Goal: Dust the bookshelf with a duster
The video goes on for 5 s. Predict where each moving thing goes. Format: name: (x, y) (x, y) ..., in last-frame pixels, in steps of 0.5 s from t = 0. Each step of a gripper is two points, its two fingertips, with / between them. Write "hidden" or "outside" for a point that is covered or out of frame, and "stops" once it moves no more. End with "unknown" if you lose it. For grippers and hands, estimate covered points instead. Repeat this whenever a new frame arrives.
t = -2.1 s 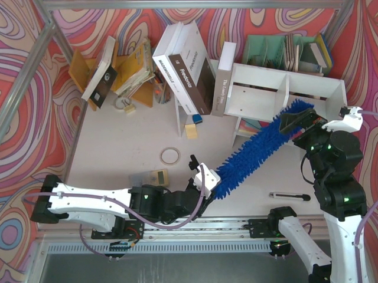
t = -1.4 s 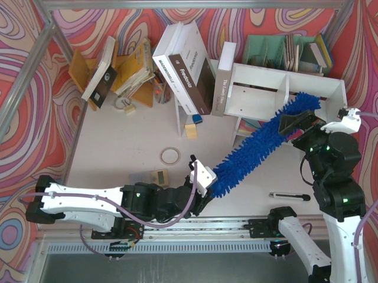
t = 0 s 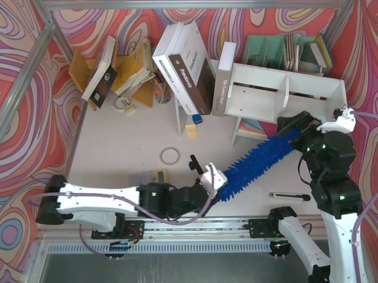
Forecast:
blue fluffy duster: (255, 165) (256, 169) (259, 178) (261, 179) (262, 181) (260, 172) (258, 177) (247, 173) (226, 168) (209, 166) (218, 166)
robot's left gripper: (214, 195)/(218, 201) (193, 197)/(198, 202) (214, 202)/(217, 208) (227, 196)/(230, 202) (224, 197)/(227, 201) (223, 188)/(226, 194) (219, 196)/(222, 201) (208, 192)/(212, 196) (183, 195)/(187, 199) (173, 195)/(177, 198) (189, 197)/(193, 201)

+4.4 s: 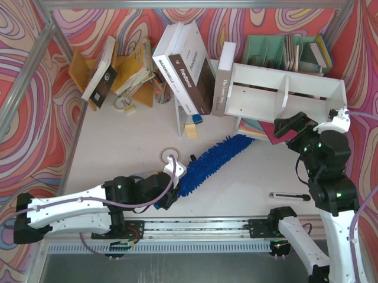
blue fluffy duster: (207, 166) (216, 166) (225, 166) (232, 167) (234, 169) (241, 171) (244, 172) (244, 170) (239, 163) (236, 160) (235, 160)
black T-shaped clip: (196, 164) (196, 164) (196, 164) (196, 164) (196, 164) (196, 164) (196, 164) (196, 164) (196, 164) (194, 161) (192, 155)
robot's left gripper: (173, 194)/(177, 198) (182, 197)/(187, 201) (202, 194)/(206, 198) (196, 189)/(199, 194) (200, 191)/(204, 196) (205, 194)/(209, 199) (206, 193)/(212, 200) (181, 171)/(200, 186) (158, 166)/(179, 176) (159, 167)/(180, 176) (151, 164)/(174, 171)
robot's right gripper: (277, 120)/(297, 130) (277, 120)/(297, 130) (264, 125)/(282, 133) (249, 147)/(263, 158) (239, 159)/(249, 173) (232, 163)/(237, 175) (235, 167)/(236, 171) (236, 165)/(237, 168) (232, 159)/(232, 163) (228, 154)/(229, 161) (229, 145)/(232, 158)

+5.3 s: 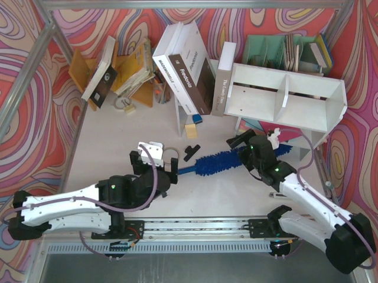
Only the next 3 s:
robot's left gripper: (151, 158)/(175, 162) (126, 150)/(150, 148) (103, 153)/(125, 147) (103, 156)/(123, 152) (108, 148)/(127, 144) (105, 145)/(124, 139) (106, 146)/(125, 140)
robot's right gripper: (228, 141)/(238, 155) (231, 153)/(248, 154) (240, 155)/(259, 155) (244, 149)/(265, 150) (251, 146)/(271, 147) (247, 142)/(266, 141) (244, 143)/(262, 141)

